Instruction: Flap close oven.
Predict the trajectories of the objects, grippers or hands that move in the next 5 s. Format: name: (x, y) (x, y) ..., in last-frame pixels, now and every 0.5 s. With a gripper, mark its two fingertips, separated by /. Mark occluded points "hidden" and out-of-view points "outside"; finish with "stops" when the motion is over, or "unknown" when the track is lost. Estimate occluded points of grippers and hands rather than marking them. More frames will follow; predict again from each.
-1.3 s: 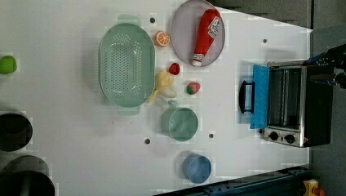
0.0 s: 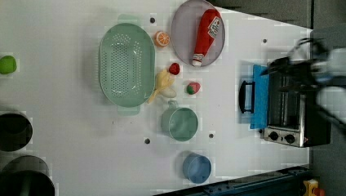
blue oven door with black handle: (258, 97) (258, 97) (258, 97) (258, 97) (259, 97) (259, 97) (260, 97) (270, 97) (280, 98) (285, 98) (286, 99)
black robot gripper: (261, 74)/(277, 90) (247, 75)/(257, 86) (243, 75)/(250, 83) (246, 74)/(252, 81) (248, 73)/(254, 80) (250, 73)/(255, 80) (252, 72)/(257, 79) (267, 69)/(271, 76) (281, 70)/(284, 75) (284, 71)/(288, 74) (283, 72)/(289, 76)

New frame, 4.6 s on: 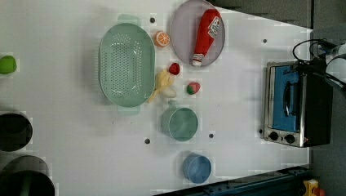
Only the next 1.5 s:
black robot gripper: (284, 71)/(288, 74) (283, 72)/(289, 76) (320, 54)/(336, 65) outside

